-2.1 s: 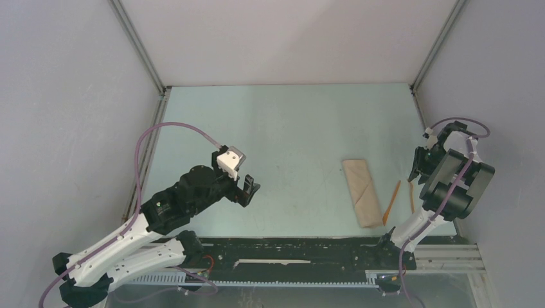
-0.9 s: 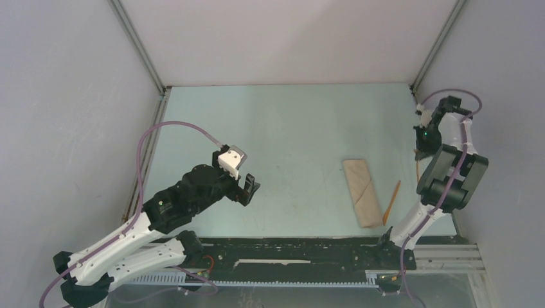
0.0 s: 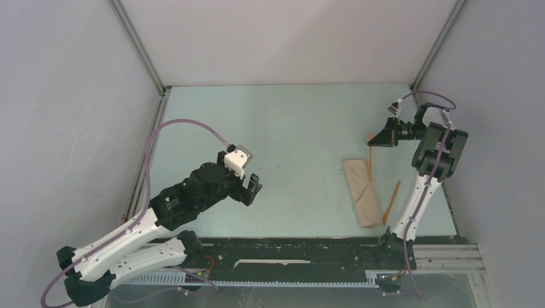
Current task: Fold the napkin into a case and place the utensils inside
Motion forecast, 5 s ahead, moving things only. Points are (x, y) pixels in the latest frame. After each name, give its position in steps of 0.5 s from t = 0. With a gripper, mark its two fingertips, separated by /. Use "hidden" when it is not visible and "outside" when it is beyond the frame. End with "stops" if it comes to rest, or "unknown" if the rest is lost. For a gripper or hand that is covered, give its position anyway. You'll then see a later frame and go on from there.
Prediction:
orange fork: (370, 157) (364, 159) (360, 170) (360, 173) (360, 171) (360, 171) (358, 174) (355, 180) (356, 184) stops
robot's right gripper: (368, 144)/(368, 144) (360, 147)/(360, 147) (356, 159)/(356, 159) (355, 165)/(355, 165) (357, 161)/(357, 161) (356, 163)/(356, 163) (356, 163)/(356, 163) (351, 174)/(351, 174) (350, 178)/(350, 178) (351, 180)/(351, 180) (352, 181)/(353, 182)

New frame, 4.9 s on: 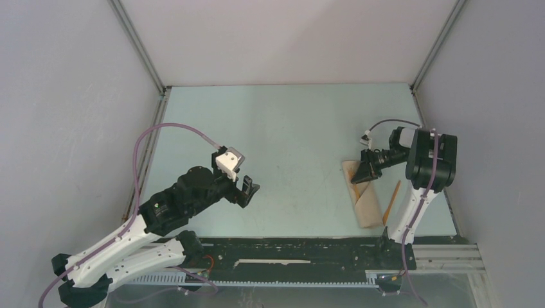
robot's right gripper: (352, 181)/(353, 182) (354, 178)/(358, 179) (369, 166)/(386, 161) (392, 179)/(395, 162) (395, 222)/(392, 208) (394, 210)/(390, 195) (394, 205)/(392, 200) (402, 206)/(402, 206) (400, 202)/(400, 202) (404, 187)/(404, 187) (410, 154)/(410, 154)

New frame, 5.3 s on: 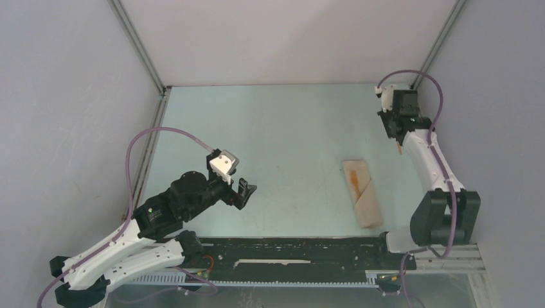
orange knife: (397, 134) (368, 154) (366, 168) (365, 170) (364, 172) (363, 173) (364, 175) (365, 179) (365, 185) stops
robot's right gripper: (396, 130)/(396, 130) (368, 150)/(368, 150) (365, 165)/(365, 165) (365, 162)/(365, 162) (365, 168)/(365, 168) (362, 165)/(362, 165) (362, 167)/(362, 167) (364, 174)/(364, 174) (365, 181)/(365, 181) (364, 188)/(364, 188) (364, 190)/(364, 190)

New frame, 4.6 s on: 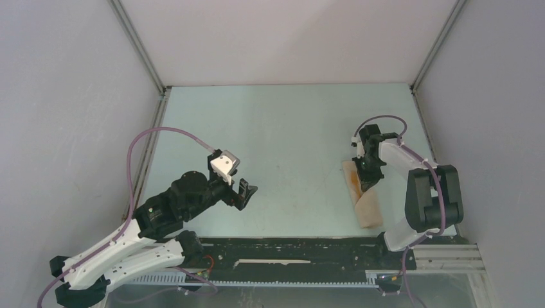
robot's left gripper: (238, 171)/(257, 186) (237, 171)/(257, 186) (238, 171)/(257, 186) (238, 171)/(257, 186) (238, 171)/(257, 186) (238, 171)/(257, 186) (238, 171)/(257, 186) (238, 171)/(257, 185) (238, 170)/(257, 184) (226, 158)/(249, 169) (157, 126)/(181, 128)
robot's right gripper: (364, 189)/(364, 189) (364, 190)/(364, 190) (365, 192)/(365, 192) (365, 191)/(368, 190) (371, 187)/(371, 187) (367, 191)/(367, 191) (367, 183)/(370, 183) (360, 163)/(360, 163) (356, 161)/(358, 161) (335, 146)/(359, 145) (410, 164)/(434, 160)

